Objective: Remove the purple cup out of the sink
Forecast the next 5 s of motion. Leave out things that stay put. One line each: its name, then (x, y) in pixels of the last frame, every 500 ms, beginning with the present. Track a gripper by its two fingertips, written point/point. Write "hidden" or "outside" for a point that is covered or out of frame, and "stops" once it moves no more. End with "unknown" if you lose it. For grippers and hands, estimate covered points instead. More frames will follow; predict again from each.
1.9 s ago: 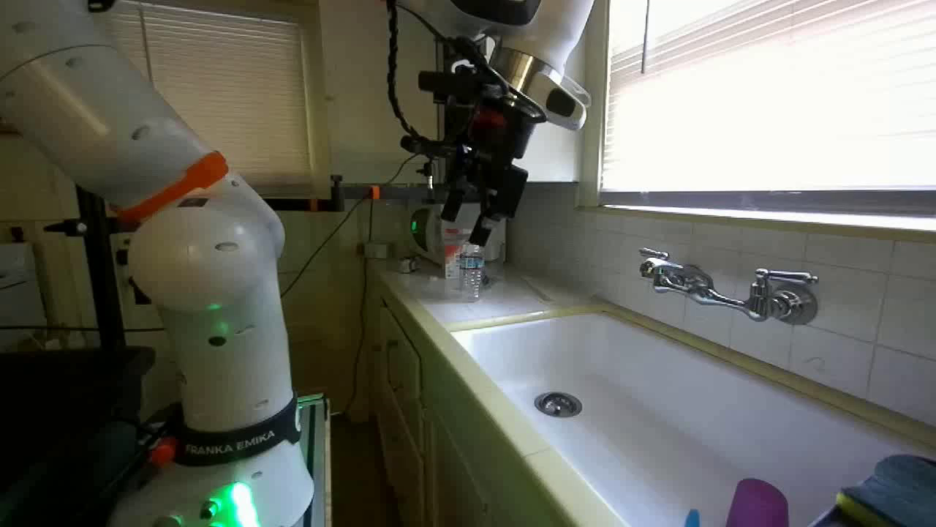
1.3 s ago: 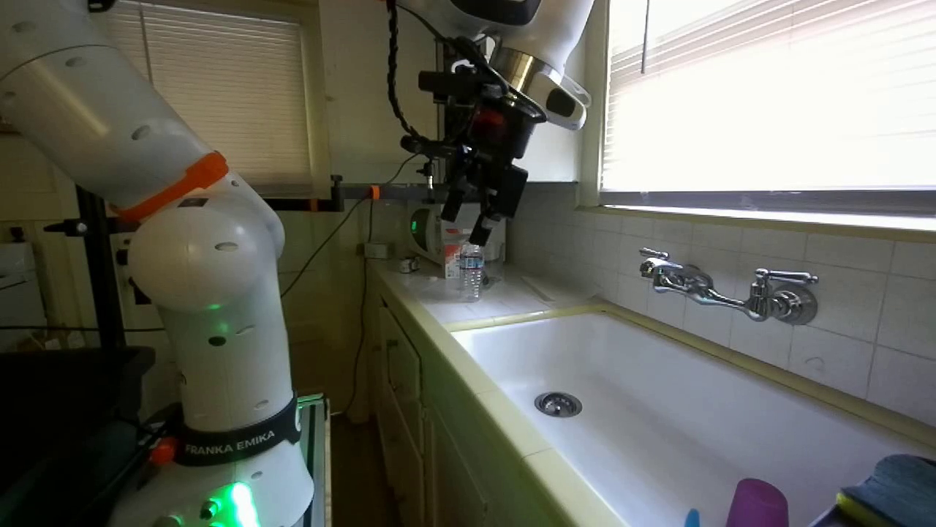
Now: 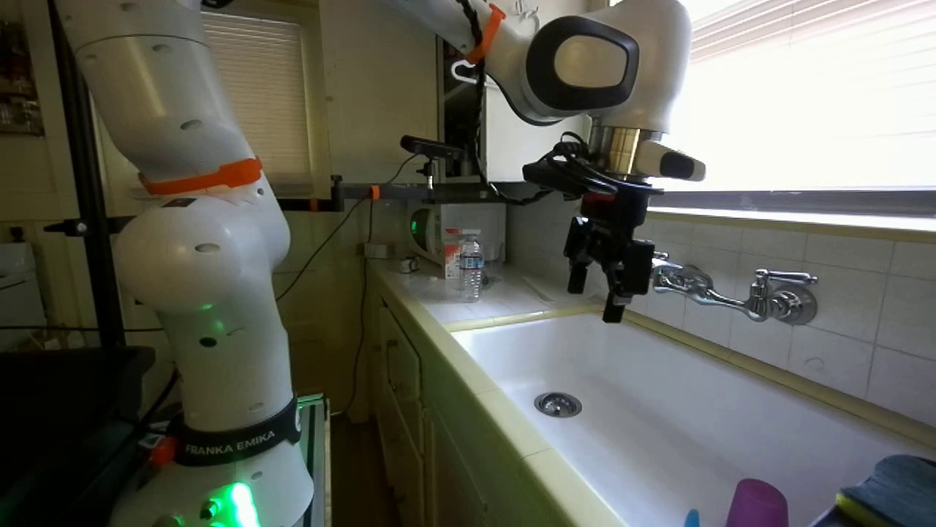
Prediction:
gripper: (611, 322)/(576, 296) (625, 322)/(593, 294) (678, 359)/(649, 328) (704, 401)/(672, 368) (737, 444)/(700, 406) (741, 454)/(703, 416) (747, 486)/(708, 444) (773, 511)/(728, 467) (789, 519)/(739, 476) (786, 518)/(750, 488) (786, 519)/(750, 488)

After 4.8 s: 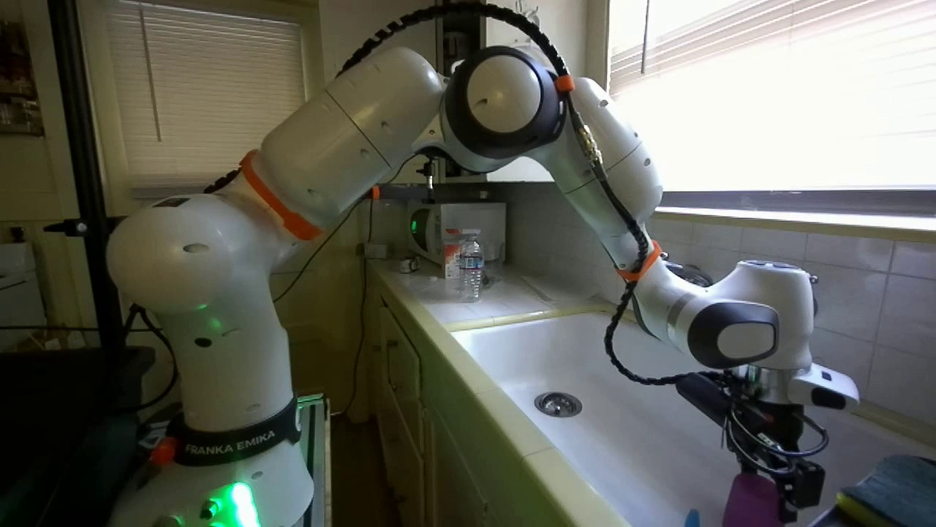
purple cup: (753, 512) (751, 512) (750, 511) (749, 511) (751, 503) (748, 475) (730, 439) (710, 404) (702, 367) (715, 327) (765, 312)
gripper: (786, 519)/(750, 488) (793, 521)/(745, 480) (785, 519)/(742, 481) (779, 518)/(742, 487) (782, 512)/(745, 481) (779, 481)/(742, 452) (759, 439)/(722, 413) (733, 401)/(696, 379) (728, 366)/(691, 349) (741, 314)/(707, 305) (793, 297)/(758, 286)

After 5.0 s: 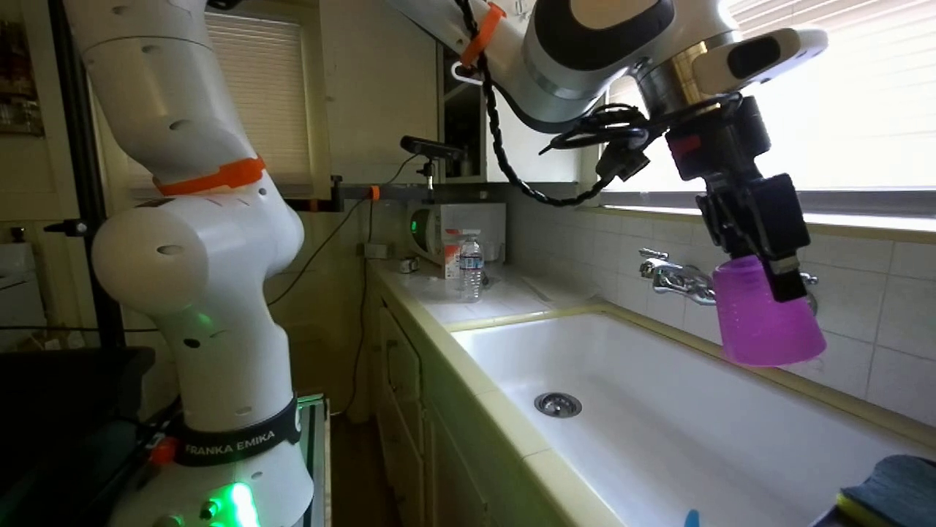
purple cup: (765, 312) (788, 313) (820, 310) (901, 277) hidden hidden hidden hidden hidden hidden hidden
gripper: (793, 297)/(758, 286) (840, 299)/(799, 285) (845, 298)/(803, 284) outside/(908, 242) outside outside outside outside outside outside outside

